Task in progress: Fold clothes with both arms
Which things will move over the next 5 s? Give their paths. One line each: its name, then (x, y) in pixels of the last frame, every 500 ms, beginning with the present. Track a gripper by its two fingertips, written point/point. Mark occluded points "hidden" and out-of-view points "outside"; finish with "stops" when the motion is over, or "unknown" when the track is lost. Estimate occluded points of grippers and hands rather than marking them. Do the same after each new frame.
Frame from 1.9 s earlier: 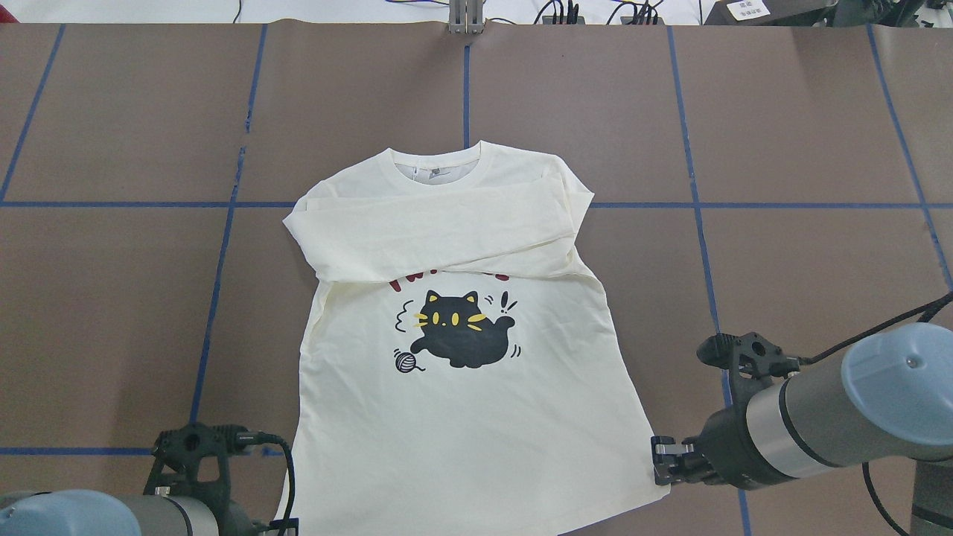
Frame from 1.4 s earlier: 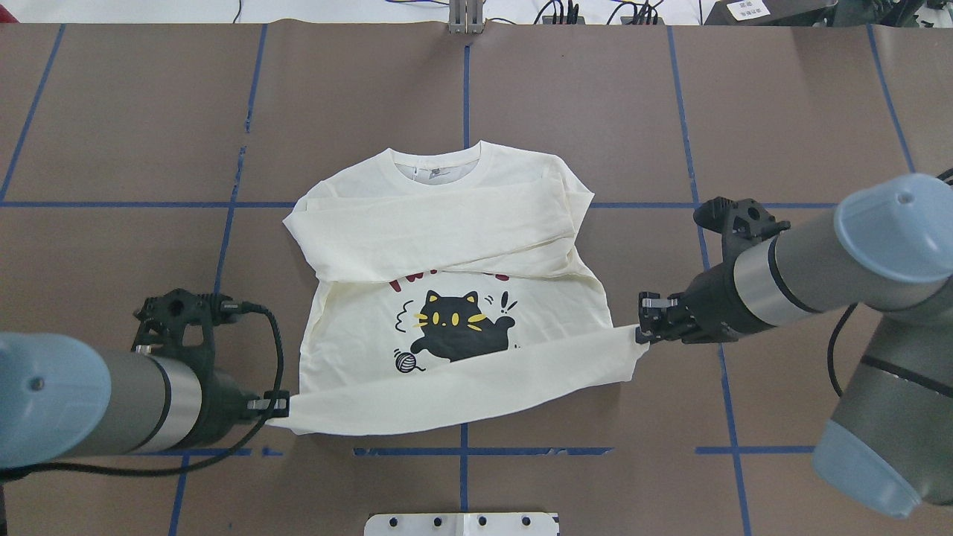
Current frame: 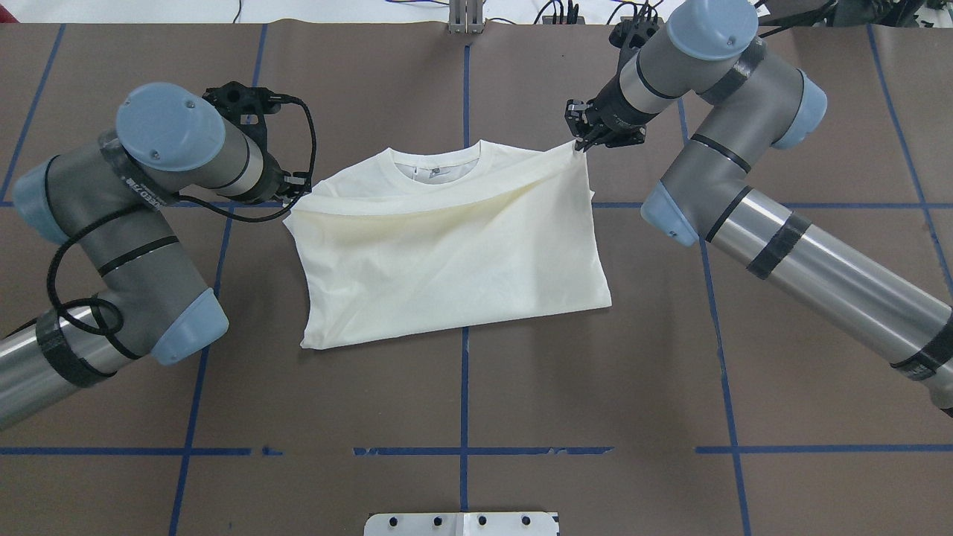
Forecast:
white cat-print shirt: (450, 244) (450, 241) (450, 241) (450, 241) (450, 241) (450, 241) (450, 241) (450, 241) (450, 241) (456, 246) (507, 289)
robot's left gripper: (283, 196)/(284, 196) (279, 188)/(279, 188) (282, 184)/(283, 184) (286, 181)/(287, 181) (280, 170)/(301, 168) (252, 149)/(309, 144) stops
robot's right gripper: (578, 147)/(579, 147) (583, 147)/(585, 147) (584, 146)/(586, 147) (584, 146)/(585, 147) (564, 144)/(600, 155) (562, 189)/(611, 202) (589, 253)/(638, 264) (584, 286)/(625, 293) (591, 294)/(606, 297) (600, 299)/(603, 299) (663, 380)/(665, 380)

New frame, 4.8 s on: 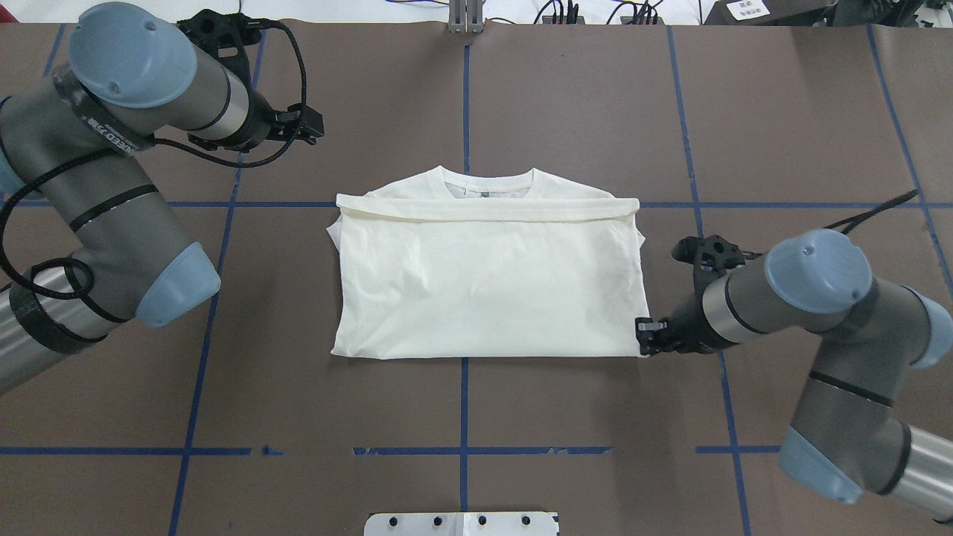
white cat-print shirt: (488, 271) (548, 329) (568, 359) (576, 372) (576, 372) (576, 372) (576, 372) (576, 372) (576, 372) (568, 365) (523, 336)
robot's left gripper: (248, 144)/(310, 138) (258, 154)/(319, 148) (276, 177)/(337, 171) (320, 258)/(377, 248) (366, 361)/(418, 346) (377, 385)/(416, 373) (379, 388)/(413, 378) (384, 388)/(406, 382) (396, 386)/(397, 386) (380, 338)/(380, 338) (364, 245)/(364, 245)
robot's right gripper: (639, 345)/(641, 345) (691, 461)/(693, 461) (707, 510)/(710, 511) (654, 427)/(697, 439) (654, 332)/(709, 355) (649, 322)/(703, 346) stops

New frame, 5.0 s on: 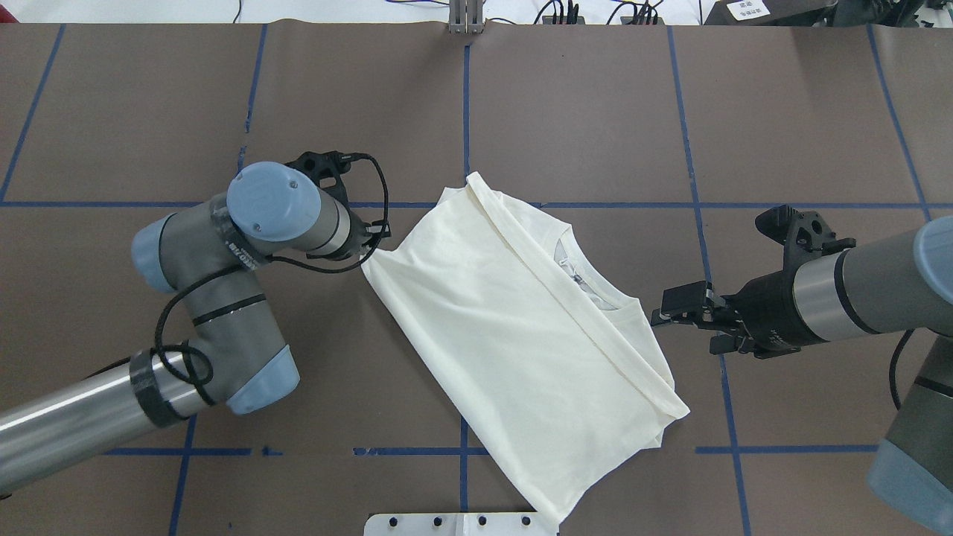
white cat-print shirt: (524, 337) (503, 310) (482, 284) (461, 257) stops
robot's left gripper: (364, 248)/(364, 248) (367, 157)/(367, 157) (391, 121)/(391, 121) (387, 107)/(388, 107) (354, 95)/(388, 90) (293, 120)/(344, 115) (258, 162)/(310, 157) (245, 178)/(297, 173) (245, 181)/(296, 177) (249, 187)/(300, 183) (252, 192)/(303, 188)
robot's right gripper: (653, 321)/(707, 345) (654, 320)/(708, 344) (654, 320)/(708, 344) (652, 319)/(706, 343) (639, 306)/(693, 330) (598, 292)/(655, 309) (540, 305)/(600, 312) (509, 351)/(569, 348) (501, 367)/(558, 360) (509, 373)/(565, 364) (516, 374)/(571, 365)

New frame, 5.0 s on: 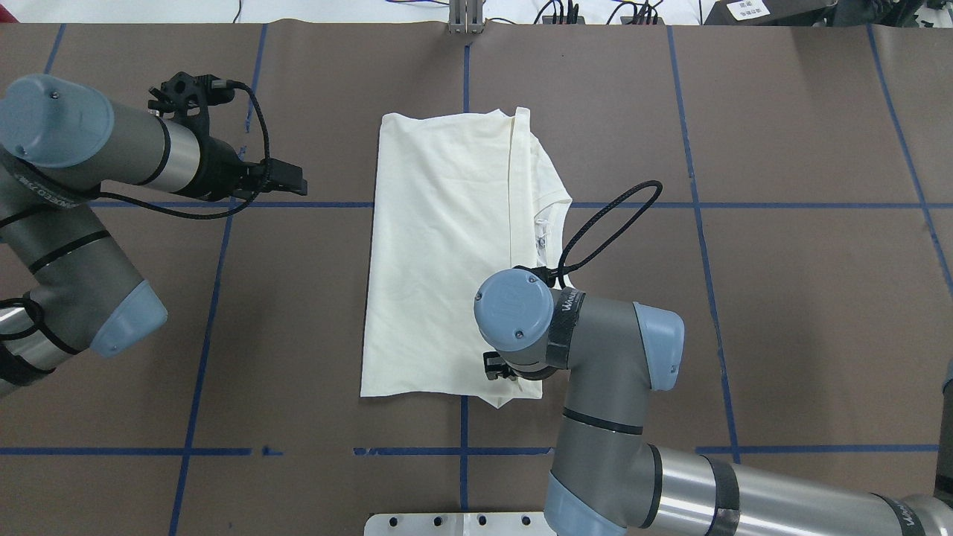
robot's left gripper: (252, 192)/(303, 188) (255, 196)/(307, 193) (262, 204)/(312, 201) (267, 207)/(318, 204) (268, 209)/(319, 206) (317, 289)/(367, 271) (355, 380)/(406, 353) (349, 388)/(398, 363) (347, 391)/(391, 368) (353, 402)/(393, 383) (359, 399)/(391, 384)
robot's right gripper: (516, 374)/(571, 365) (520, 371)/(576, 361) (534, 365)/(589, 355) (570, 360)/(627, 351) (577, 345)/(636, 336) (534, 330)/(596, 322) (517, 327)/(581, 320) (516, 322)/(579, 315) stops

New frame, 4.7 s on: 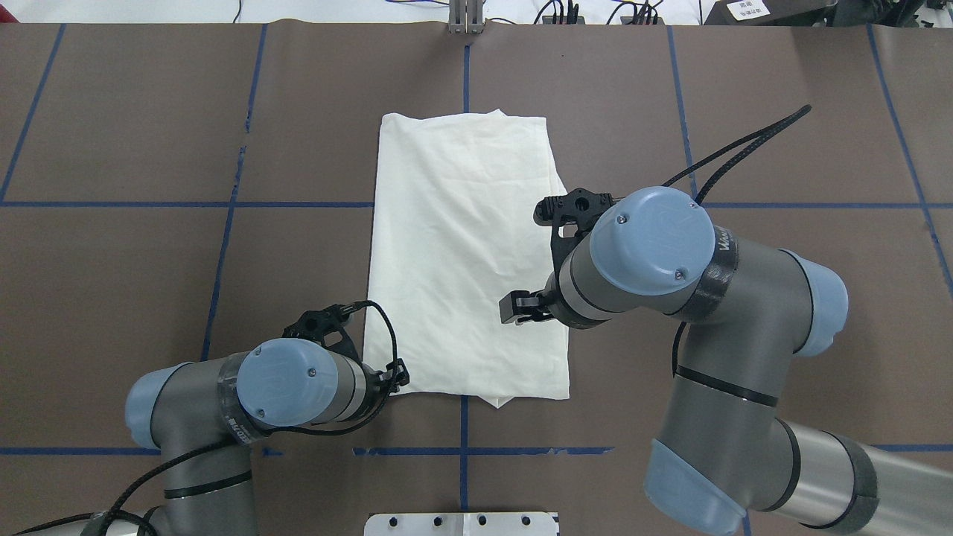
robot's left gripper: (358, 402)/(394, 384) (357, 398)/(389, 383) (354, 396)/(385, 381) (360, 394)/(385, 383) (372, 390)/(375, 389) (374, 391)/(377, 389) (378, 393)/(381, 391) stops
robot's right gripper: (519, 318)/(583, 312) (520, 317)/(583, 311) (521, 317)/(585, 311) (523, 317)/(586, 311) (525, 318)/(588, 312) (523, 321)/(587, 318) (512, 348)/(575, 356) (508, 366)/(568, 377) (510, 371)/(566, 383) (520, 370)/(576, 383) (529, 349)/(585, 362)

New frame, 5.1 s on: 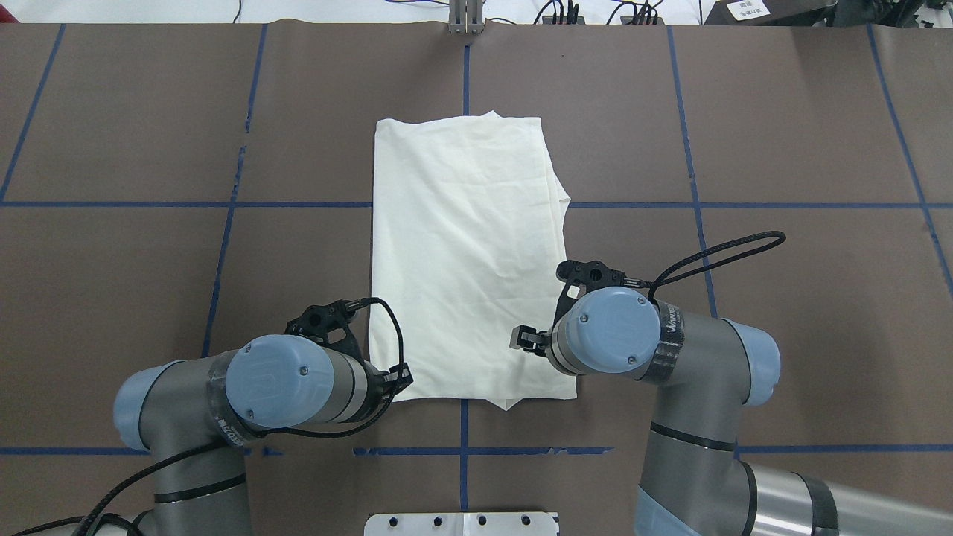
white cat-print shirt: (469, 262) (469, 262) (469, 262) (469, 262) (469, 262) (469, 262) (469, 262) (468, 269) (463, 290) stops
robot's left gripper: (382, 393)/(385, 392) (382, 393)/(385, 392) (381, 392)/(384, 391) (382, 392)/(384, 391) (382, 393)/(385, 392) (380, 393)/(383, 392) (380, 393)/(383, 392) (380, 393)/(383, 392) (383, 423)/(386, 422) (384, 481)/(388, 480) (380, 446)/(383, 445)
robot's right gripper: (530, 347)/(586, 360) (531, 346)/(586, 358) (528, 355)/(583, 366) (527, 362)/(582, 373) (529, 363)/(581, 373) (536, 366)/(569, 373) (545, 365)/(548, 365) (539, 364)/(542, 364) (540, 378)/(543, 379) (544, 427)/(548, 428) (543, 379)/(546, 380)

